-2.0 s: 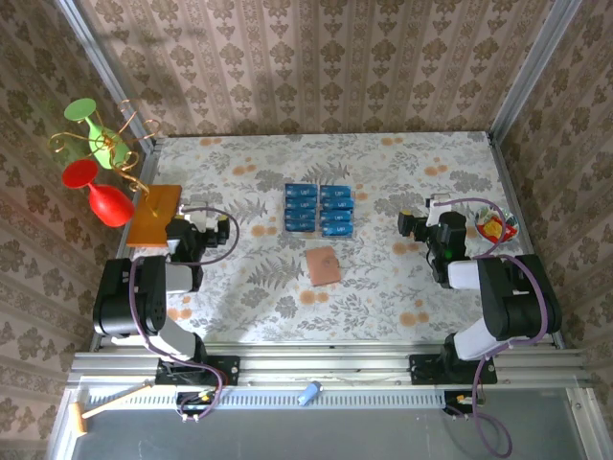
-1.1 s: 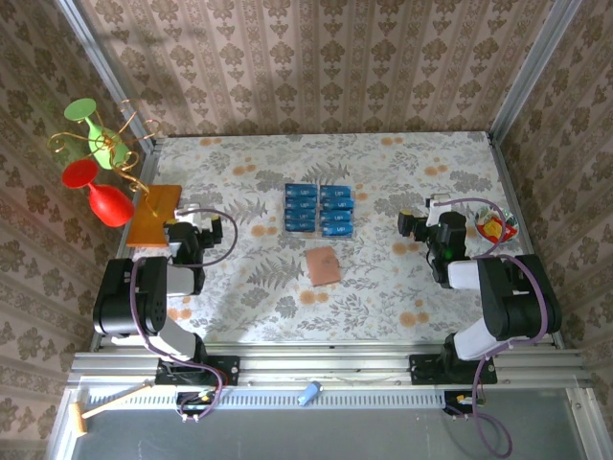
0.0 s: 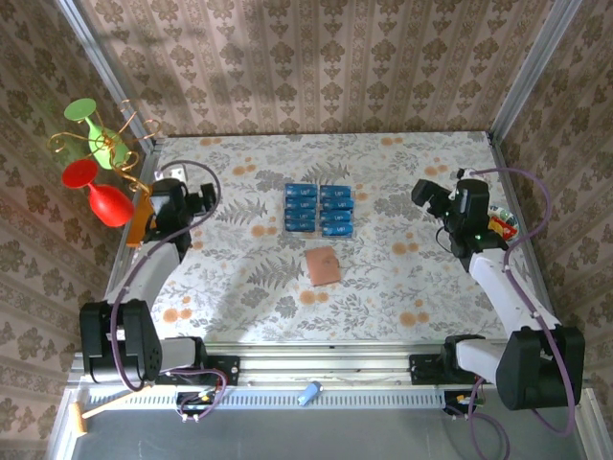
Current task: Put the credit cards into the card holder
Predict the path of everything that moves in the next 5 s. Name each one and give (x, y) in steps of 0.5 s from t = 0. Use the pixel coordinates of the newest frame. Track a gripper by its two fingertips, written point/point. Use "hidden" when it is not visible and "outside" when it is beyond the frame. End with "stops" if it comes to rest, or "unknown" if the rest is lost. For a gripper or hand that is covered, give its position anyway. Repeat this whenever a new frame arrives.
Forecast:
pink leather card holder: (323, 265) (323, 265) (323, 265) (323, 265) (321, 266) (314, 267) (312, 261) (311, 247) (300, 232) (287, 231) (286, 231)
robot's left gripper: (170, 194)/(205, 187) (219, 215)/(251, 208) (267, 245)/(294, 241) (291, 247)/(317, 245) (302, 249)/(328, 248) (306, 250)/(332, 249) (286, 234)/(313, 230) (268, 234)/(293, 227) (275, 226)/(292, 212) (281, 217)/(289, 206) (278, 215)/(283, 207)
robot's right gripper: (421, 185)/(451, 199) (358, 246)/(375, 251) (338, 272)/(350, 276) (333, 272)/(345, 276) (331, 270)/(342, 275) (325, 275)/(325, 275) (323, 265)/(324, 266) (321, 253)/(321, 253) (307, 234)/(308, 234) (295, 235)/(295, 235) (295, 236)/(295, 236)

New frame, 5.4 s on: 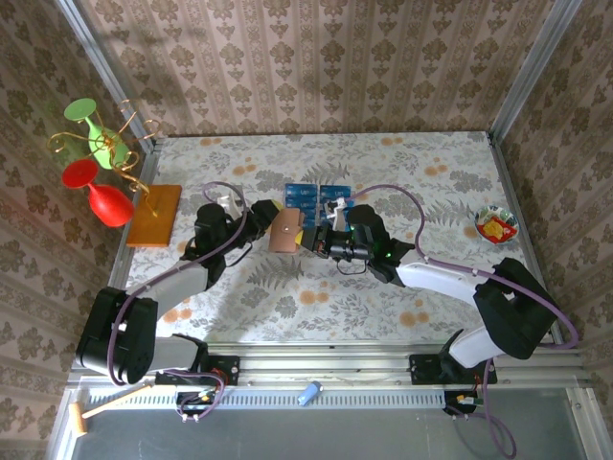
pink leather card holder: (285, 231) (283, 237) (282, 243) (280, 249) (277, 252) (278, 252) (278, 251) (278, 251) (282, 254) (286, 257) (295, 265)
robot's left gripper: (276, 212)/(281, 205) (276, 213)/(278, 210) (275, 213)/(276, 212) (272, 224)/(272, 224) (270, 228)/(271, 228) (271, 228)/(271, 228) (270, 228)/(271, 227) (270, 227)/(271, 227) (254, 230)/(277, 221) (245, 234)/(269, 224) (244, 241)/(269, 232)
robot's right gripper: (296, 239)/(297, 240) (296, 242)/(296, 242) (301, 242)/(313, 247) (284, 237)/(306, 237) (279, 248)/(301, 245) (324, 256)/(341, 256) (298, 249)/(312, 250) (296, 255)/(303, 256) (303, 244)/(304, 244) (298, 240)/(298, 240) (306, 257)/(307, 257)

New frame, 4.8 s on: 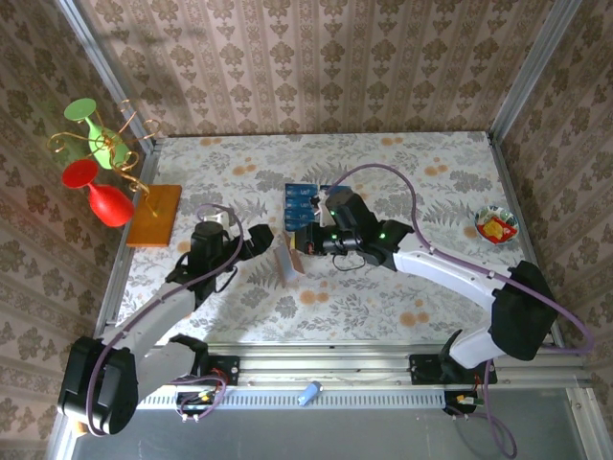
pink leather card holder: (288, 259) (302, 271) (306, 271) (310, 270) (314, 269) (314, 268) (314, 267) (314, 266) (313, 266) (313, 265) (305, 264)
robot's left gripper: (244, 239)/(268, 230) (247, 248)/(272, 239) (266, 259)/(294, 255) (273, 254)/(301, 254) (283, 254)/(302, 254) (291, 258)/(299, 258) (292, 254)/(298, 254) (287, 256)/(301, 256) (288, 246)/(296, 245) stops
robot's right gripper: (294, 242)/(294, 242) (321, 263)/(321, 263) (342, 262)/(342, 262) (353, 269)/(353, 269) (355, 274)/(356, 274) (349, 270)/(358, 274) (339, 261)/(348, 263) (327, 277)/(329, 277) (325, 275)/(328, 276) (325, 275)/(328, 276) (315, 273)/(317, 273)

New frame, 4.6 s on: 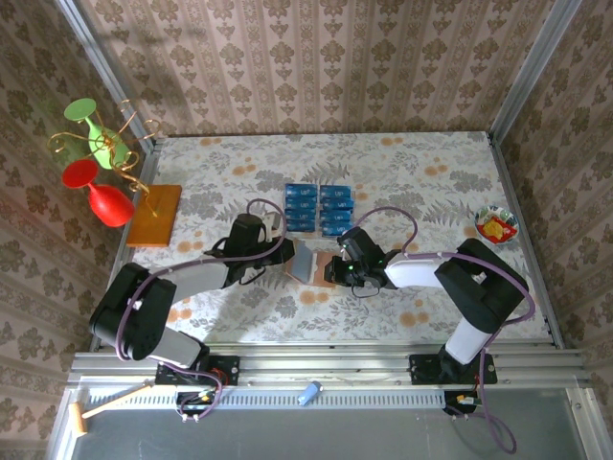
pink leather card holder: (312, 265) (303, 264) (301, 270) stops
robot's left gripper: (293, 247)/(295, 247) (290, 246)/(290, 246) (284, 253)/(285, 253) (279, 258)/(280, 258) (257, 266)/(272, 266) (254, 272)/(270, 273) (256, 265)/(273, 267) (267, 247)/(284, 247) (274, 263)/(282, 263) stops
robot's right gripper: (325, 275)/(328, 276) (310, 273)/(312, 273) (315, 276)/(319, 277) (322, 268)/(327, 269) (309, 279)/(314, 279) (311, 280)/(315, 280) (313, 275)/(318, 275) (315, 261)/(320, 261) (315, 265)/(320, 265) (316, 268)/(321, 268) (309, 267)/(316, 268)

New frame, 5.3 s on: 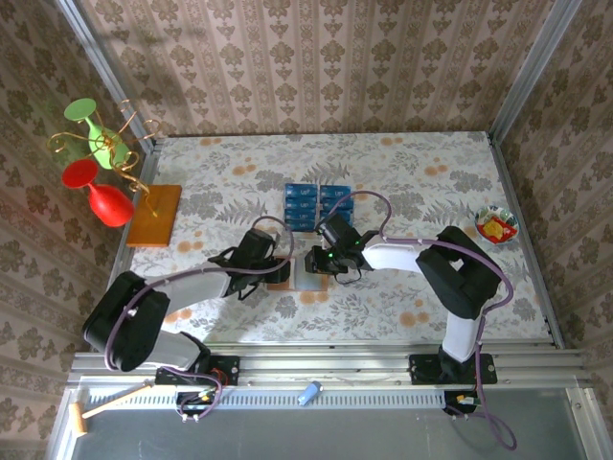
robot's left gripper: (270, 266)/(286, 267) (273, 266)/(289, 268) (278, 268)/(294, 272) (282, 266)/(297, 271) (283, 265)/(298, 270) (282, 265)/(298, 271) (279, 267)/(298, 274) (276, 267)/(298, 275) (277, 269)/(299, 277) stops
robot's right gripper: (307, 267)/(314, 267) (305, 266)/(312, 267) (305, 266)/(311, 267) (305, 266)/(312, 267) (309, 260)/(320, 262) (315, 265)/(319, 266) (311, 267)/(314, 267) (309, 267)/(312, 268) (305, 268)/(307, 268) (301, 263)/(311, 265) (309, 254)/(321, 258)

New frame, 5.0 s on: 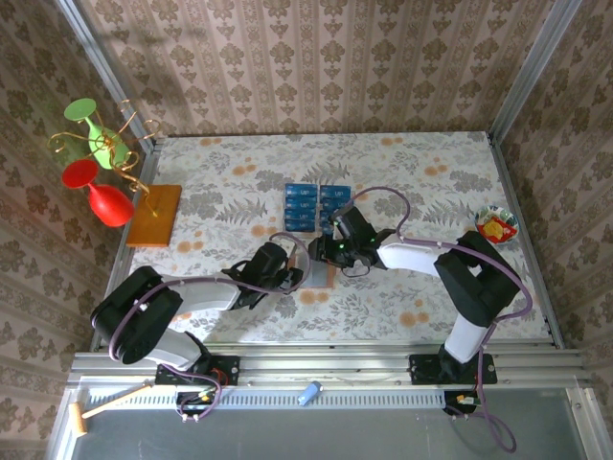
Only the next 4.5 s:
robot's left gripper: (282, 267)/(298, 273) (274, 261)/(299, 269) (249, 254)/(281, 258) (242, 261)/(274, 264) (246, 262)/(278, 265) (248, 266)/(280, 270) (249, 253)/(281, 256) (255, 227)/(286, 229) (254, 244)/(284, 245) (256, 234)/(286, 235)
robot's right gripper: (309, 254)/(321, 258) (298, 262)/(311, 265) (276, 251)/(289, 255) (271, 258)/(284, 261) (292, 253)/(304, 256) (310, 270)/(321, 272) (315, 257)/(327, 259) (362, 214)/(374, 222) (367, 185)/(376, 192) (351, 186)/(355, 190)

